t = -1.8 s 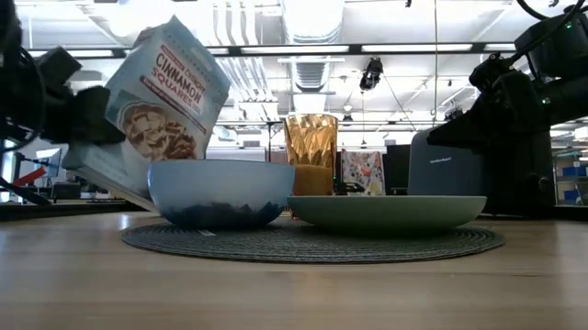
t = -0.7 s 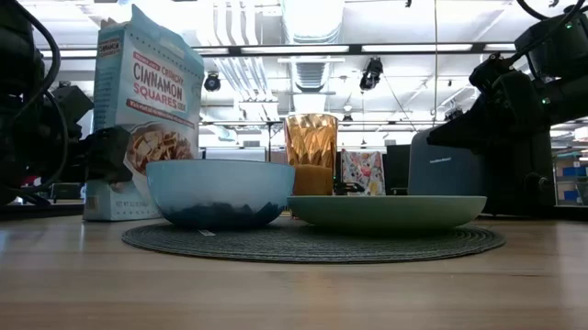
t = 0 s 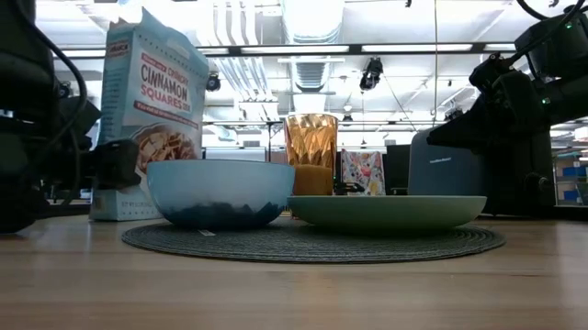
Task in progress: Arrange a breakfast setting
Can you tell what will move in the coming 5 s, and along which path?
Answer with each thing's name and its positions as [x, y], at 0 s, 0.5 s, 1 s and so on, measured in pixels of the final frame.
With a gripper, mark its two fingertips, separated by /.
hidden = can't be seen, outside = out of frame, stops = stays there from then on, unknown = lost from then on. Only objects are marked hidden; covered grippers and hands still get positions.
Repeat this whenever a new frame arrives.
cinnamon squares cereal bag: [150, 122] [150, 122] [137, 129] [121, 133] [114, 134] [112, 134] stops
robot's left gripper: [122, 180]/[137, 180] [126, 182]/[135, 181] [116, 185]/[126, 185] [101, 186]/[112, 187] [94, 186]/[105, 187] [83, 187]/[98, 188] [69, 187]/[95, 187] [66, 186]/[97, 190] [59, 200]/[90, 207] [66, 202]/[97, 206] [112, 156]/[133, 157]

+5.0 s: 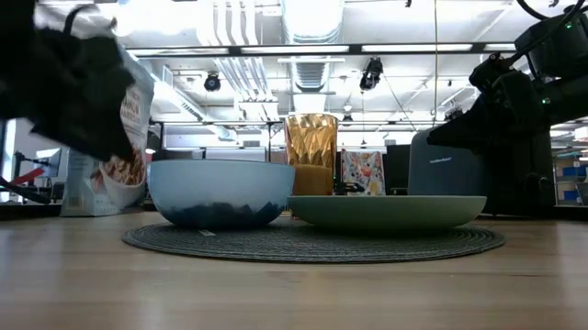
robot's left gripper: [112, 156]/[133, 157] [154, 69]/[161, 58] outside outside [187, 38]/[181, 21] [181, 44]/[177, 30] [178, 40]/[177, 28] [173, 33]/[174, 23] [169, 25]/[170, 12] [165, 18]/[166, 2] [163, 15]/outside
robot's right gripper: [430, 138]/[427, 142] [430, 138]/[427, 142] [430, 138]/[427, 142] [430, 138]/[427, 142] [430, 138]/[427, 142] [430, 138]/[427, 142] [430, 138]/[427, 142] [430, 138]/[427, 142] [426, 129]/[425, 135] [423, 110]/[422, 121] [421, 102]/[421, 116]

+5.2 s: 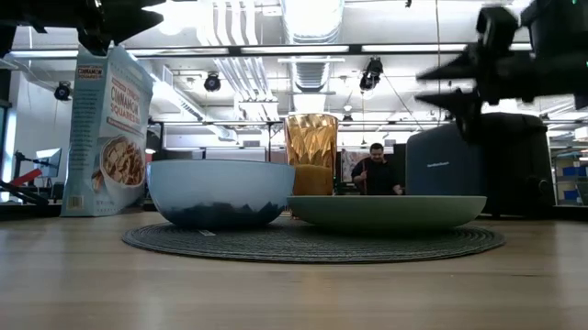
robot's left gripper: [163, 15]/outside [161, 25]/[165, 11] [161, 28]/[166, 14] [161, 28]/[166, 14] [161, 28]/[166, 14] [162, 31]/[166, 19] [163, 35]/[167, 23] stops
robot's right gripper: [414, 78]/[413, 93] [408, 57]/[413, 68] [432, 67]/[442, 73] [448, 80]/[457, 82] [457, 96]/[472, 95] [455, 119]/[466, 116] [458, 117]/[469, 113] [459, 126]/[468, 123] [453, 127]/[461, 124] stops

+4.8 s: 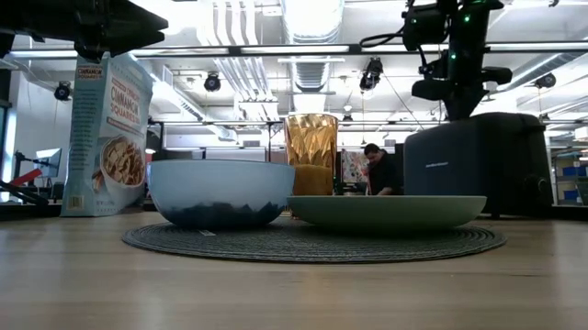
slice of toast: hidden [445, 125] [426, 89] [400, 91] [380, 85] [382, 111] [394, 165] [403, 170] [399, 181] hidden hidden
robot's left gripper: [162, 34]/[167, 24] [162, 34]/[167, 24] [162, 35]/[167, 23] [162, 35]/[167, 23] [160, 39]/[167, 30] [160, 40]/[166, 31] [160, 40]/[166, 31] [160, 41]/[167, 32] [160, 43]/[167, 35] stops
robot's right gripper: [455, 125]/[457, 125] [450, 108]/[450, 107] [433, 73]/[433, 73] [409, 72]/[409, 72] [394, 64]/[395, 65] [395, 85]/[395, 86] [416, 137]/[416, 137] [417, 156]/[417, 156] [403, 161]/[407, 160] [399, 115]/[404, 118] outside

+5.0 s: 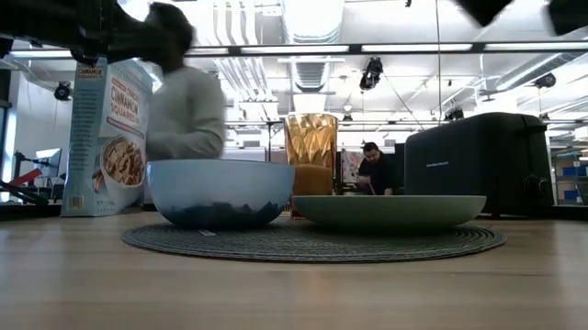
robot's left gripper: [161, 46]/[167, 38] [160, 45]/[166, 34] [164, 58]/[170, 39] [170, 58]/[177, 39] stops

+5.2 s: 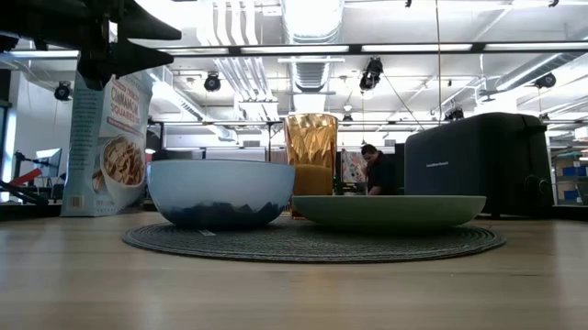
red apple: hidden hidden hidden hidden hidden hidden hidden hidden [523, 64] [429, 124] [372, 159]
robot's right gripper: outside outside outside outside outside outside outside outside [522, 18]/[535, 39] [406, 97]/[420, 107] [378, 152]/[398, 157]

